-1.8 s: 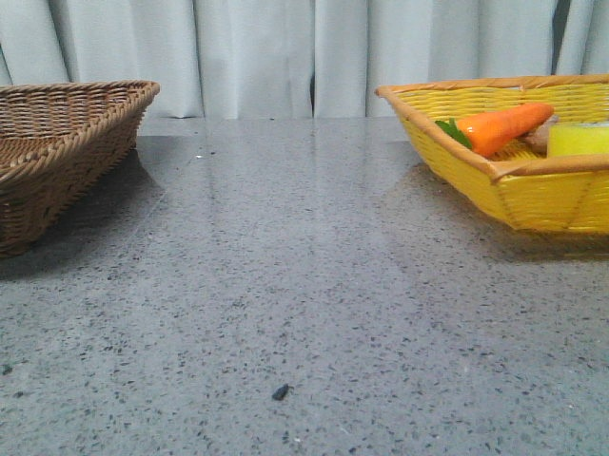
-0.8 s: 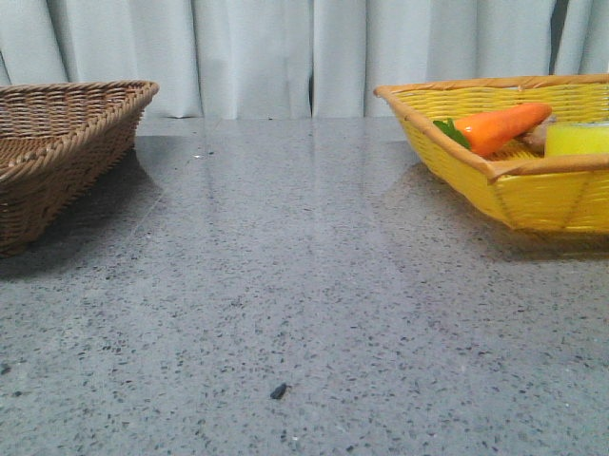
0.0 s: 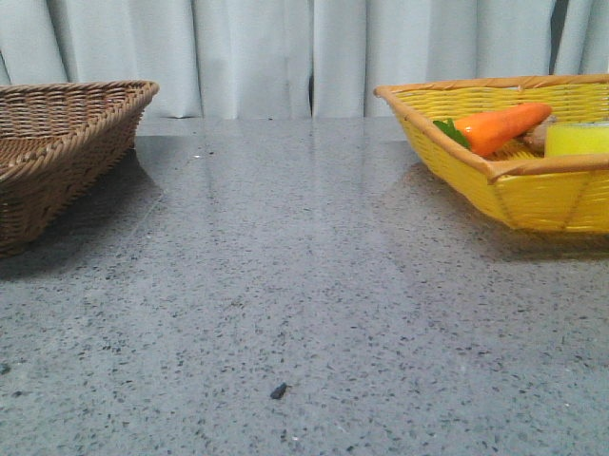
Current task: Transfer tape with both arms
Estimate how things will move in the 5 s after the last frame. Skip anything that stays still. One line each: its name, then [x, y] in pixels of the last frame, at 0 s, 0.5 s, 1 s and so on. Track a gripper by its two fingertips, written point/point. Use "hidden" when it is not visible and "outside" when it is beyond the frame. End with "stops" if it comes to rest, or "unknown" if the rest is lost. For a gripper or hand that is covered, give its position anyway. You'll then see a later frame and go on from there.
yellow tape roll: [605, 159] [605, 159] [605, 159] [605, 159] [605, 159] [605, 159] [605, 159] hidden hidden hidden [278, 173]
right gripper: outside outside outside outside outside outside [545, 75]/[607, 76] outside outside outside [194, 113]/[257, 104]

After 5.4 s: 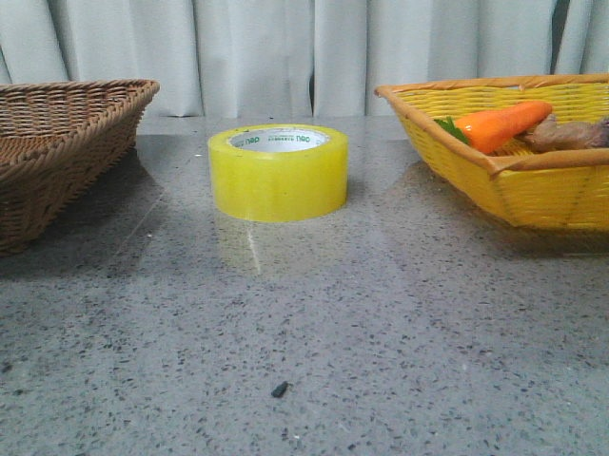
yellow tape roll: [278, 173] [278, 173] [278, 173] [280, 123] [188, 29] [39, 52] [29, 132] stops
left gripper: outside [183, 51]/[240, 30] [219, 144]/[275, 143] [217, 109]/[261, 108] [219, 44]/[249, 40] outside outside outside outside outside outside

